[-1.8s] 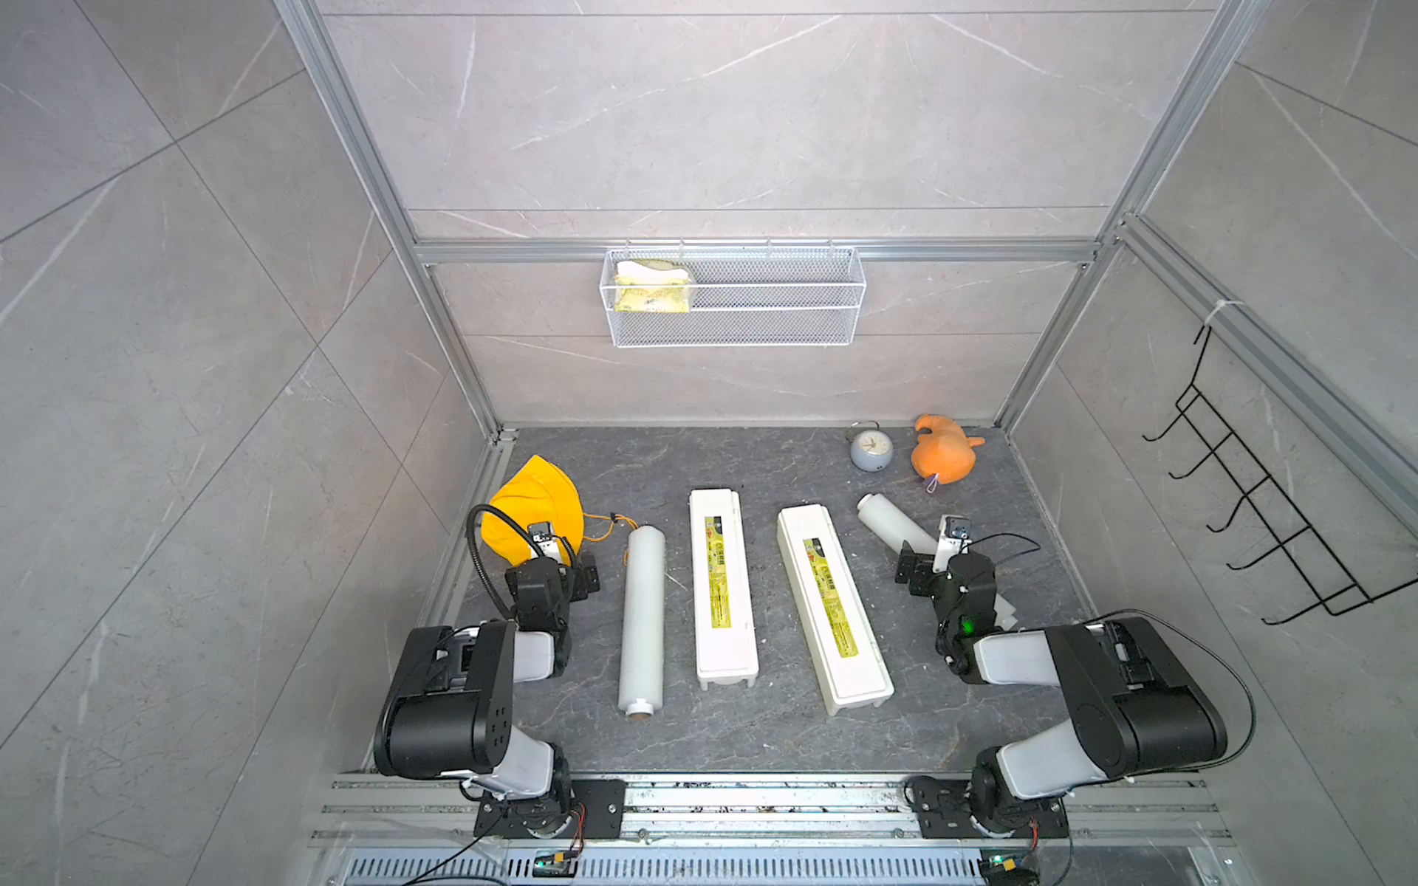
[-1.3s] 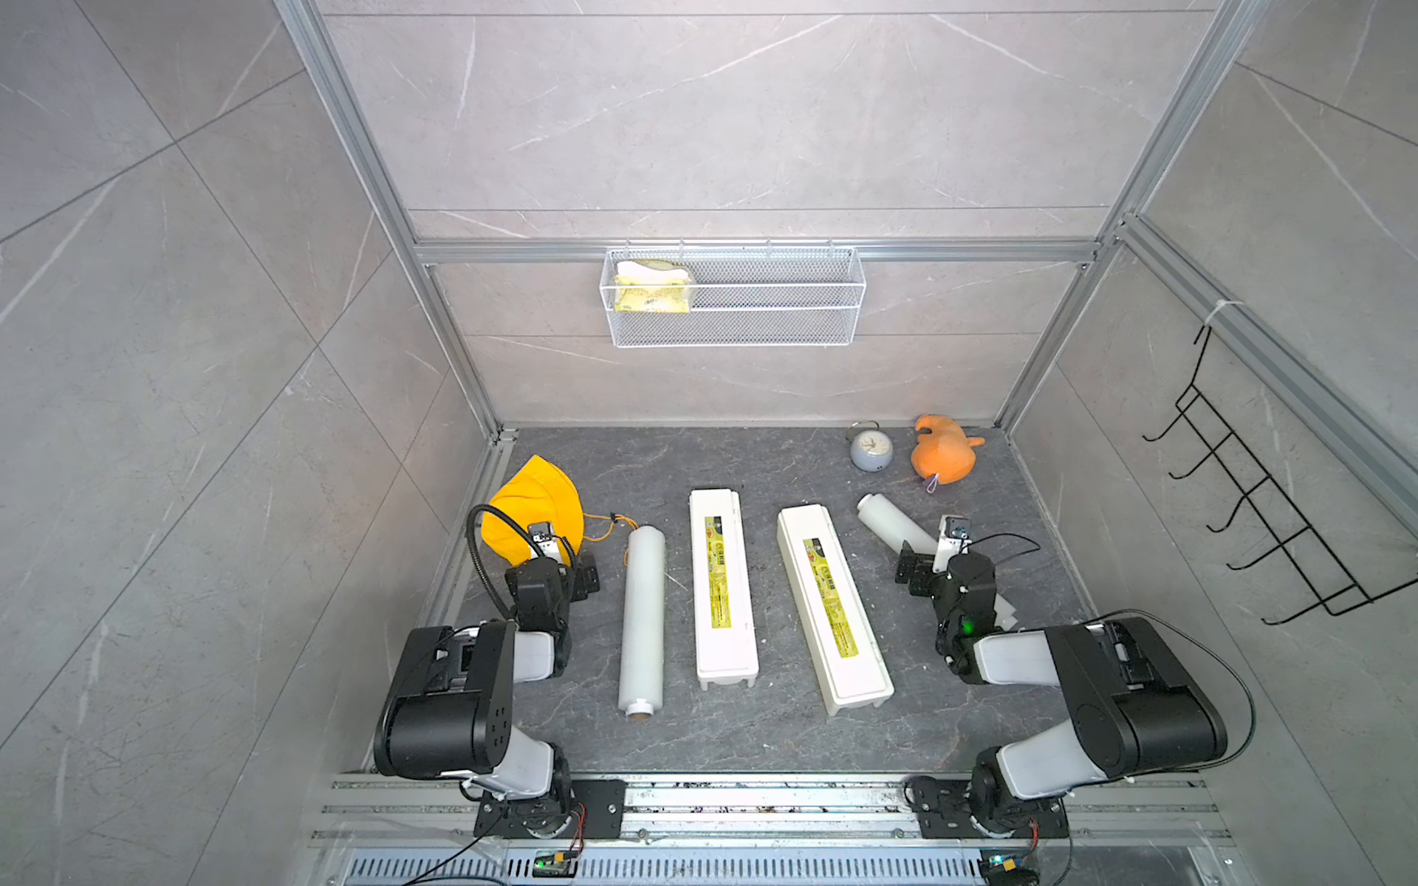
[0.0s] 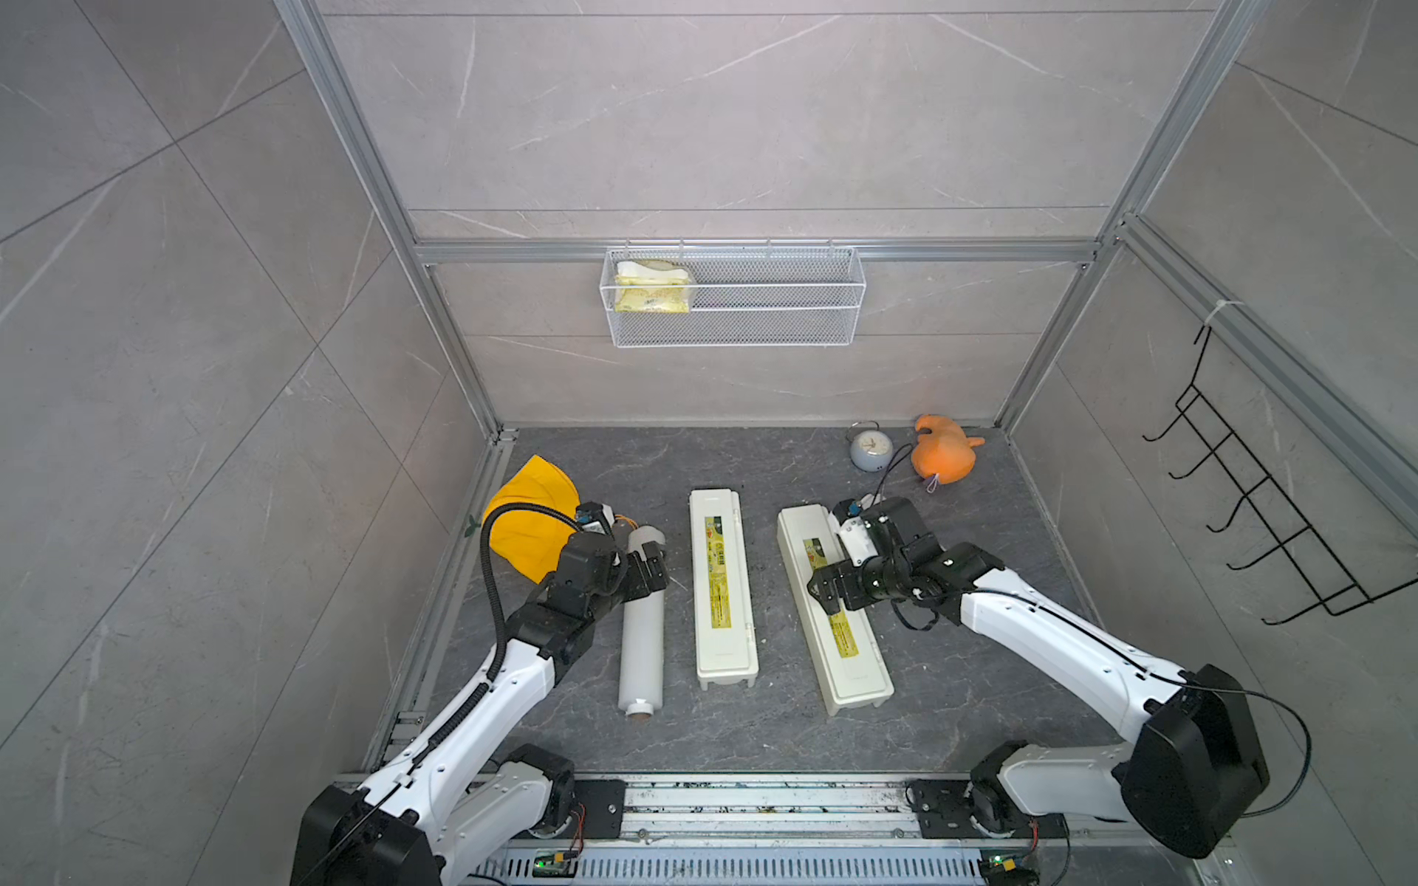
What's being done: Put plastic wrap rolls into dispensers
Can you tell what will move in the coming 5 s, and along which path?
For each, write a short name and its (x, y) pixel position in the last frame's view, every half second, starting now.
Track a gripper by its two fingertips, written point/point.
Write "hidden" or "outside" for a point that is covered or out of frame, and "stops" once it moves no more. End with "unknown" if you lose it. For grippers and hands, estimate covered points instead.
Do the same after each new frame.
white dispenser lid with yellow label: (833, 602) (832, 602) (832, 602) (835, 599) (848, 583) (848, 555) (839, 535) (832, 532) (829, 536) (830, 546) (836, 554)
white dispenser base tray: (829, 611) (827, 610) (827, 609) (829, 608) (831, 592) (818, 565) (808, 546) (803, 543) (800, 546) (800, 554) (803, 561)
robot's left gripper: (613, 564)/(663, 549) (617, 579)/(667, 562) (623, 583)/(673, 566) (626, 585)/(675, 569) (653, 552)/(700, 538) (735, 498)/(764, 491) (763, 448)/(775, 446) (768, 432)/(772, 430) (768, 438)/(774, 431) (773, 441)/(778, 435) (780, 455)/(786, 450)
robot's right gripper: (810, 589)/(858, 572) (809, 619)/(861, 599) (800, 612)/(852, 594) (797, 612)/(845, 597) (815, 593)/(857, 589) (819, 567)/(846, 564) (818, 553)/(828, 549) (819, 548)/(822, 544) (808, 556)/(814, 553) (800, 550)/(806, 546) (783, 505)/(787, 507)

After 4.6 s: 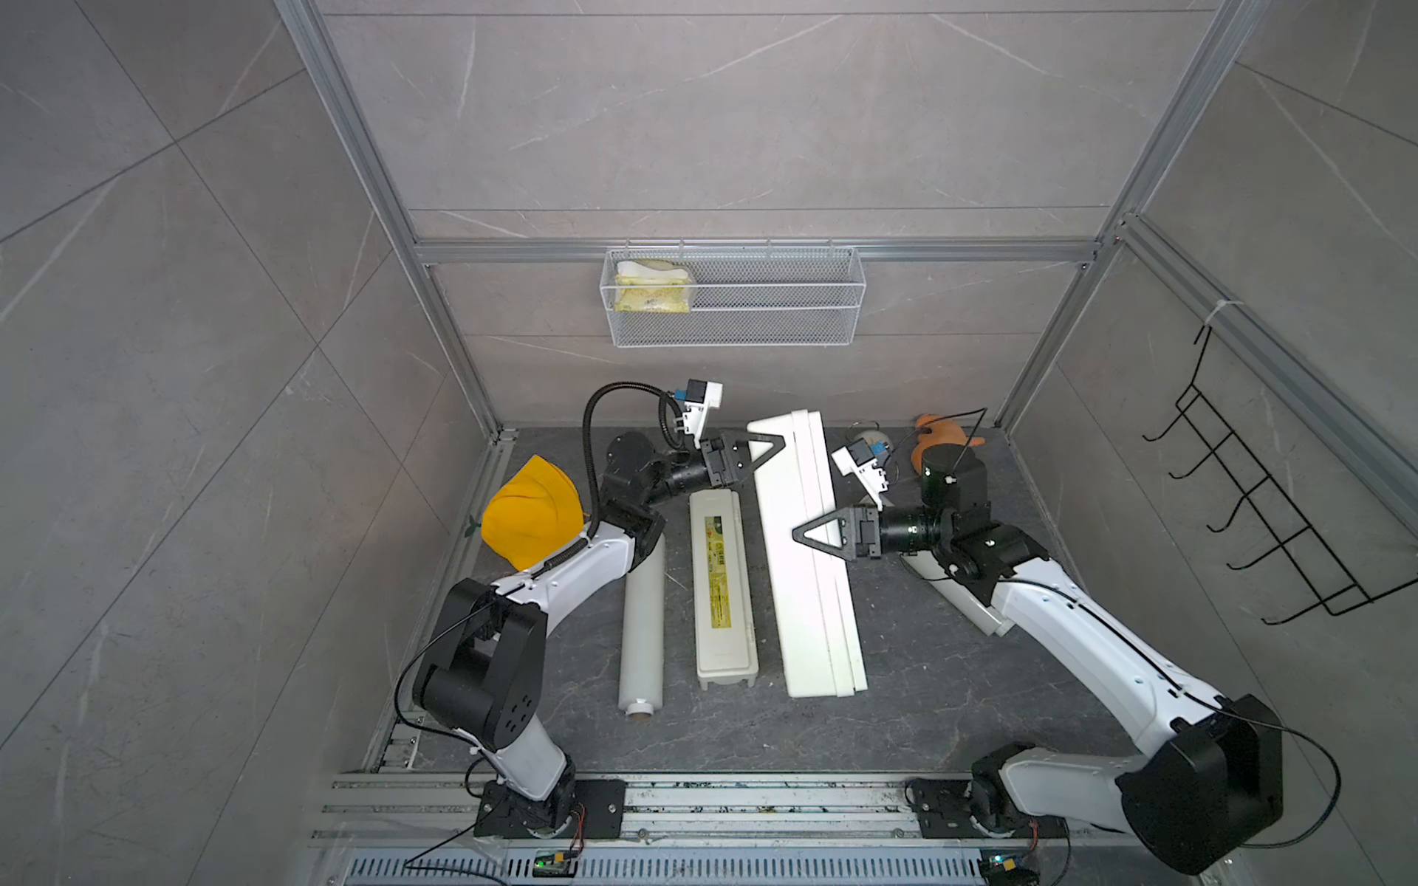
white dispenser base tray: (800, 556) (804, 563) (809, 569) (810, 571) (807, 571) (794, 566) (783, 562) (787, 568) (784, 569) (770, 559) (760, 552)
robot's left gripper: (779, 448)/(784, 442) (775, 453)/(781, 449) (767, 467)/(771, 462) (766, 463)/(769, 458) (770, 467)/(771, 463) (764, 458)/(767, 453) (761, 450)/(765, 444) (758, 460)/(762, 455) (757, 468)/(758, 462) (756, 466)/(755, 460) (729, 453)/(732, 444)
robot's right gripper: (793, 535)/(799, 531) (784, 505)/(787, 506) (795, 507)/(795, 510) (799, 500)/(796, 505) (806, 502)/(811, 505) (783, 509)/(790, 511) (767, 500)/(771, 504) (774, 510)/(780, 513) (784, 510)/(788, 516) (791, 503)/(789, 511) (804, 495)/(814, 504)

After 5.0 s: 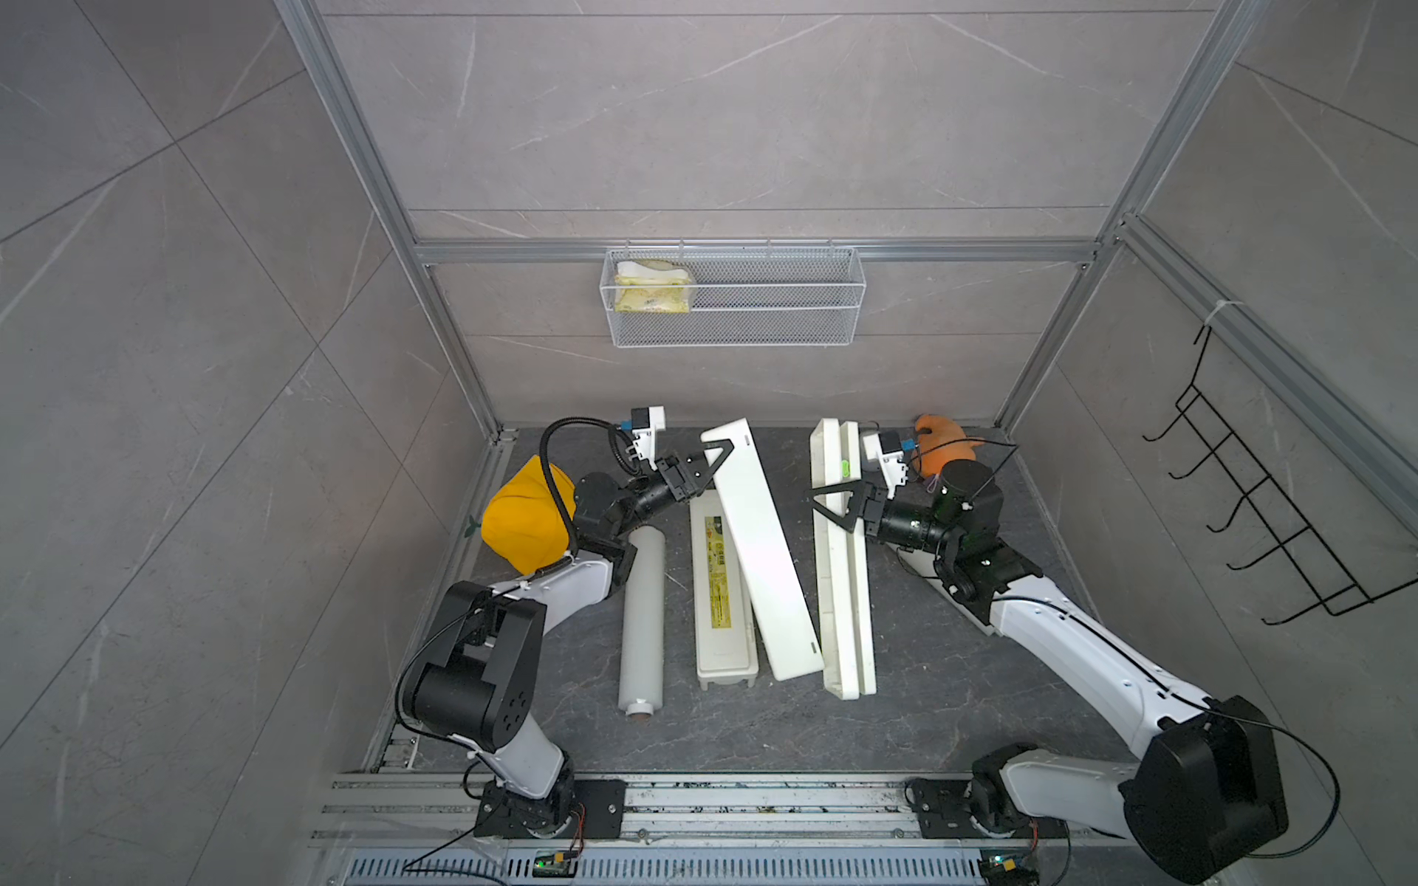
white dispenser lid with yellow label: (844, 558) (862, 586) (873, 607) stops
white dispenser base tray: (760, 552) (761, 560) (761, 566) (760, 567) (775, 562) (787, 555) (792, 547) (804, 553) (815, 566) (809, 577) (799, 584)
robot's left gripper: (729, 452)/(731, 444) (729, 465)/(736, 454) (728, 469)/(736, 458) (728, 470)/(737, 459) (740, 464)/(750, 451) (759, 459)/(768, 446) (767, 451)/(770, 441) (753, 445)/(755, 429) (715, 442)/(731, 428) (660, 520)/(696, 500) (633, 551)/(672, 527)
robot's right gripper: (804, 495)/(812, 504) (834, 524)/(872, 525) (832, 573)/(878, 563) (828, 575)/(878, 564) (818, 530)/(853, 523) (779, 549)/(791, 546) (774, 546)/(774, 546) (783, 547)/(784, 547) (787, 555)/(789, 555) (772, 567)/(774, 567) (761, 579)/(782, 581)

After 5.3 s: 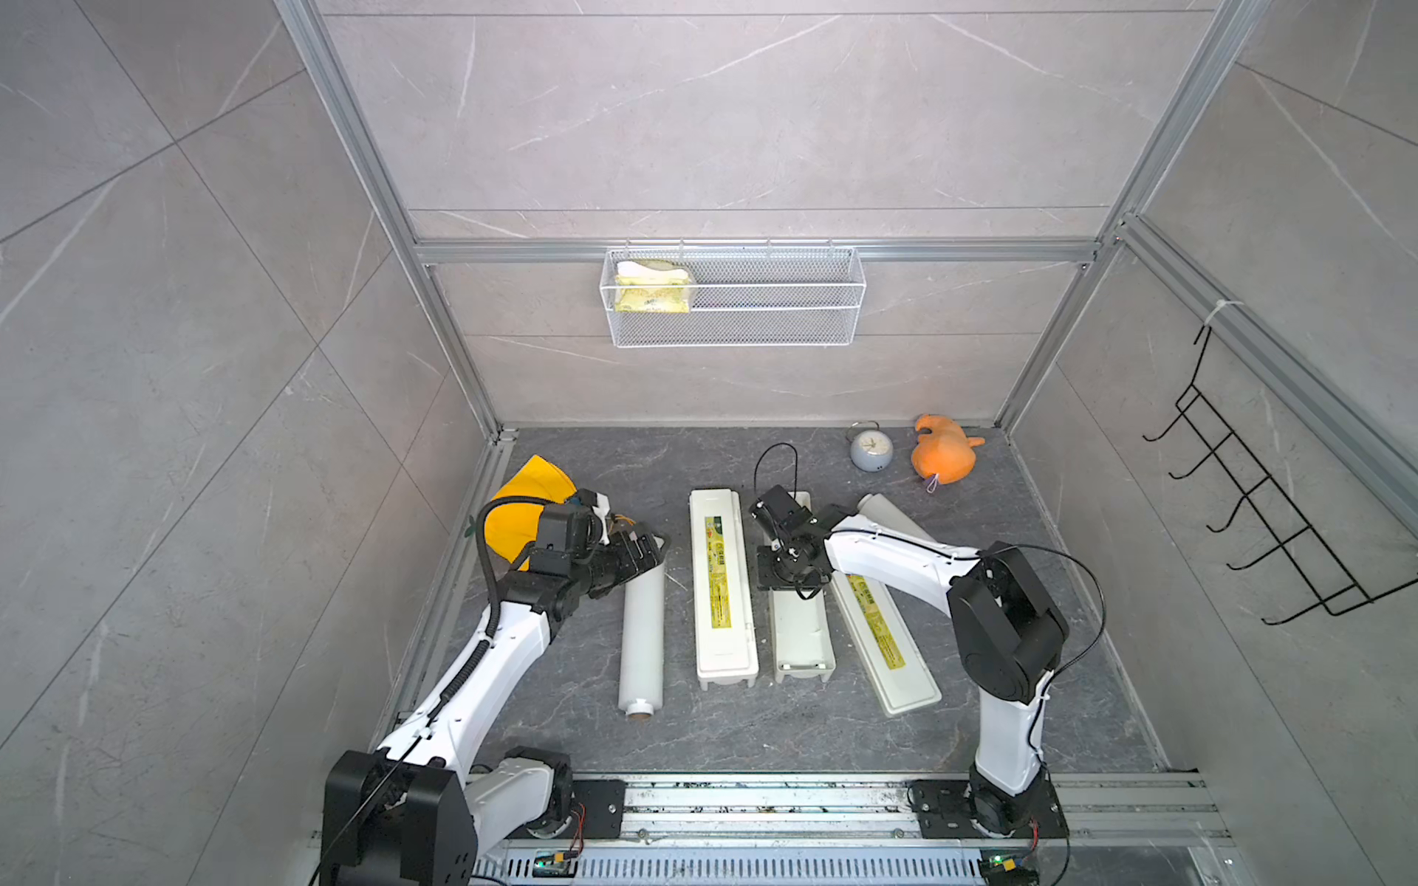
plastic wrap roll: (642, 620) (642, 620) (642, 620) (642, 620) (645, 607) (697, 575) (785, 560) (805, 571) (798, 582) stops
robot's left gripper: (627, 563)/(668, 539) (611, 596)/(659, 575) (623, 615)/(672, 606) (626, 616)/(664, 616) (623, 619)/(662, 617) (676, 545)/(717, 541) (790, 543)/(830, 542) (783, 558)/(821, 556) (776, 571)/(813, 568) (770, 583)/(810, 580) (790, 551)/(835, 545)
robot's right gripper: (759, 580)/(787, 580) (788, 549)/(822, 549) (829, 561)/(864, 563) (827, 562)/(861, 565) (834, 561)/(868, 564) (848, 554)/(882, 558) (864, 560)/(896, 567) (866, 565)/(898, 572) (865, 563)/(896, 571) (867, 563)/(898, 571) (873, 554)/(915, 559)

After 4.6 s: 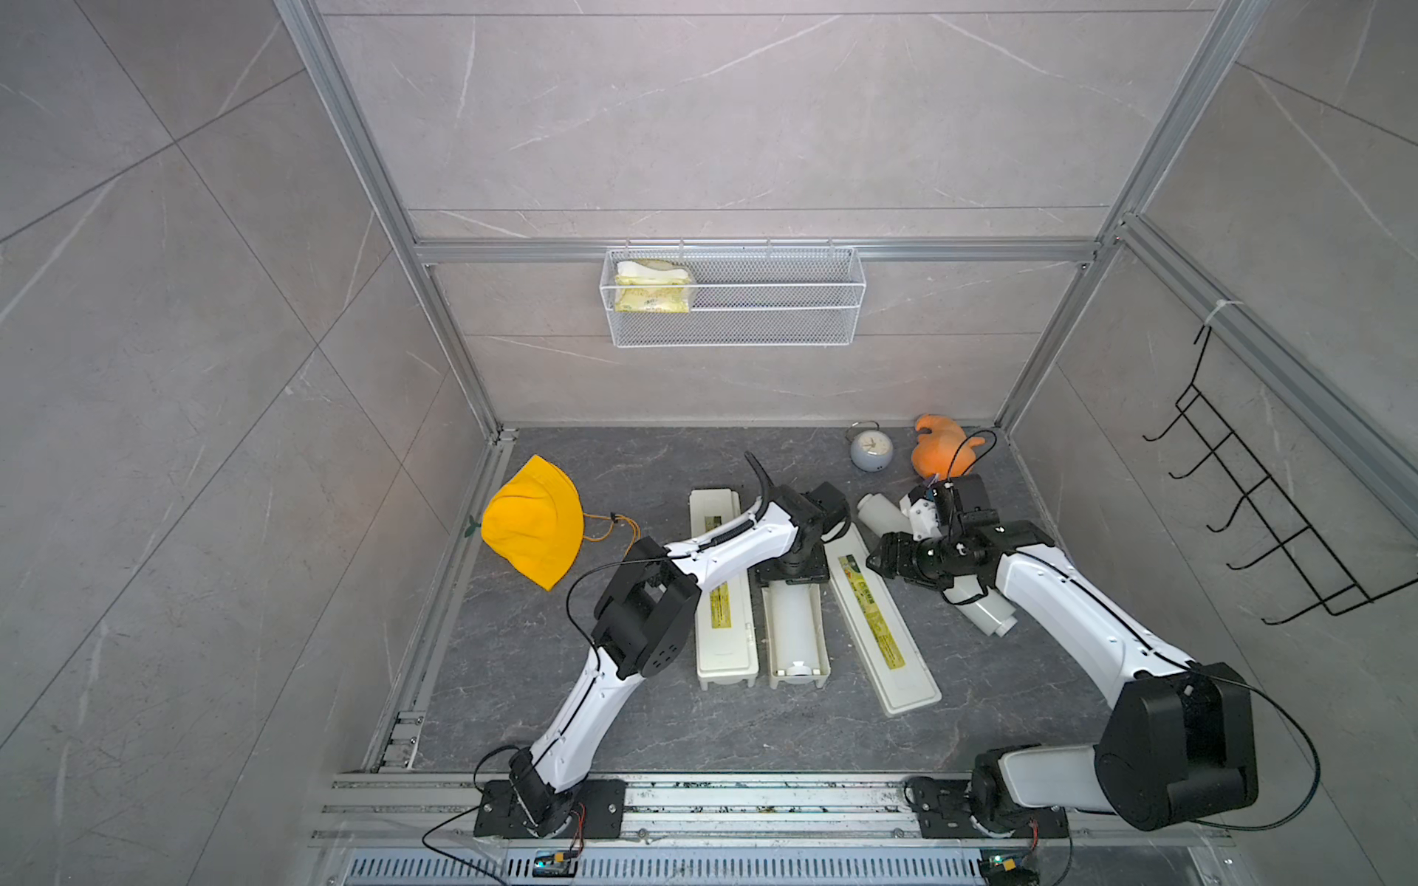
white dispenser lid with yellow label: (873, 616) (873, 616) (873, 616) (873, 616) (872, 616) (871, 616) (870, 614) (869, 601) (845, 578) (815, 577) (803, 581)
white dispenser box with yellow label: (722, 587) (722, 587) (722, 587) (722, 587) (722, 587) (721, 587) (699, 587) (674, 587) stops
robot's left gripper: (770, 581)/(812, 578) (790, 547)/(836, 541) (745, 553)/(790, 543) (754, 560)/(798, 550) (760, 565)/(802, 553) (760, 582)/(801, 568) (735, 596)/(776, 582) (735, 588)/(775, 573) (742, 586)/(778, 567) (729, 590)/(762, 569) (717, 581)/(748, 558)
robot's right gripper: (867, 563)/(899, 571) (874, 555)/(917, 558) (852, 592)/(900, 584) (846, 622)/(897, 608) (844, 627)/(894, 616) (843, 624)/(894, 616) (841, 618)/(891, 614) (841, 605)/(890, 604) (820, 572)/(867, 579) (784, 576)/(831, 587) (767, 572)/(818, 583)

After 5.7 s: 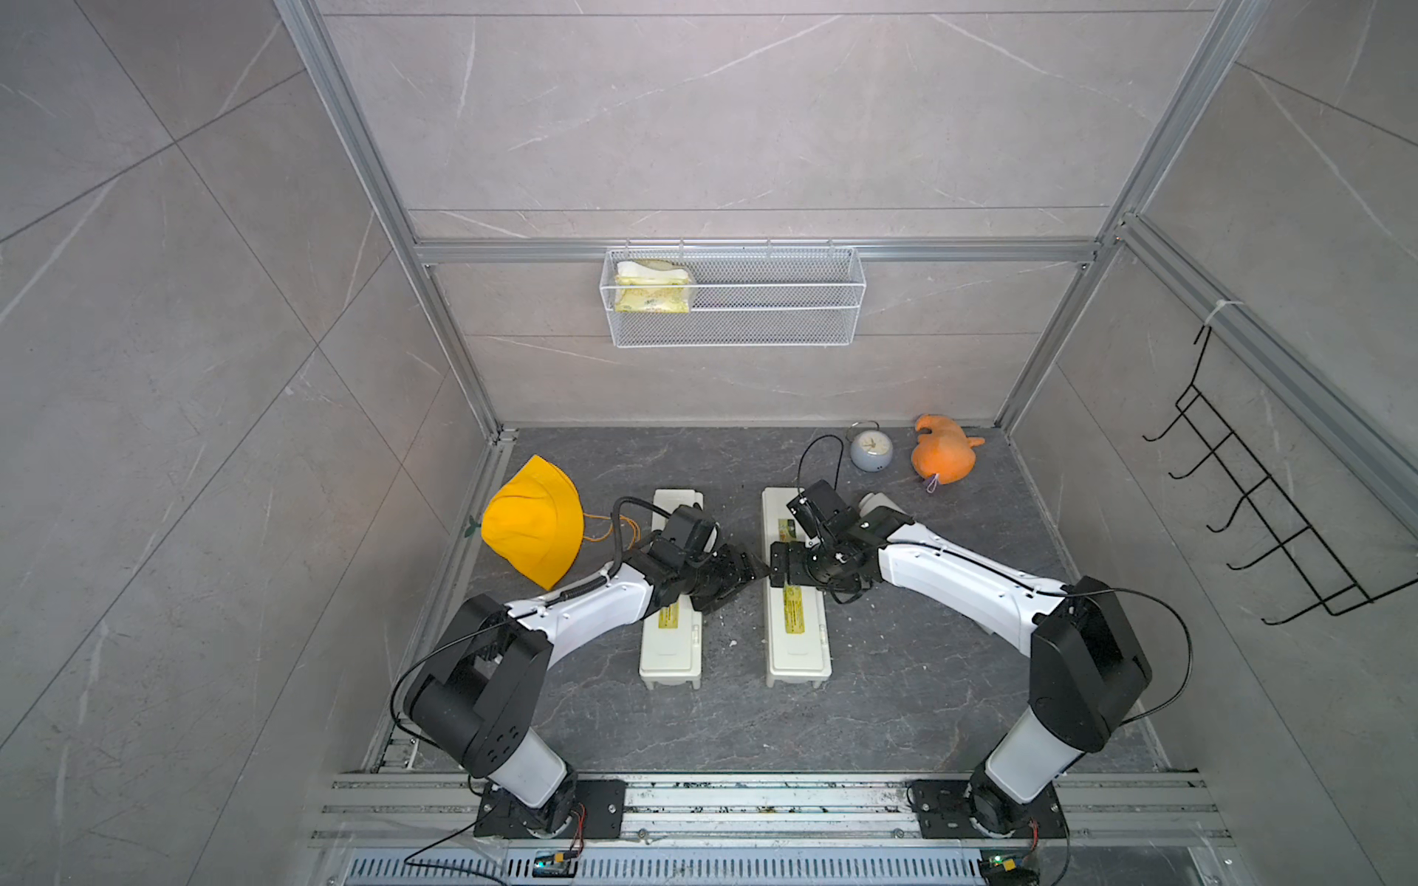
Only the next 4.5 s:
robot's left gripper: (737, 592)/(768, 570) (752, 586)/(783, 565) (759, 596)/(792, 575) (765, 612)/(798, 590) (765, 601)/(796, 579) (765, 593)/(796, 572) (768, 595)/(797, 575) (758, 624)/(789, 602) (764, 642)/(789, 621) (773, 635)/(790, 618)
robot's right gripper: (770, 575)/(824, 579) (779, 583)/(831, 586) (789, 616)/(831, 627) (782, 614)/(819, 627) (780, 600)/(817, 613) (785, 593)/(826, 604) (795, 626)/(834, 638) (787, 626)/(813, 637) stops

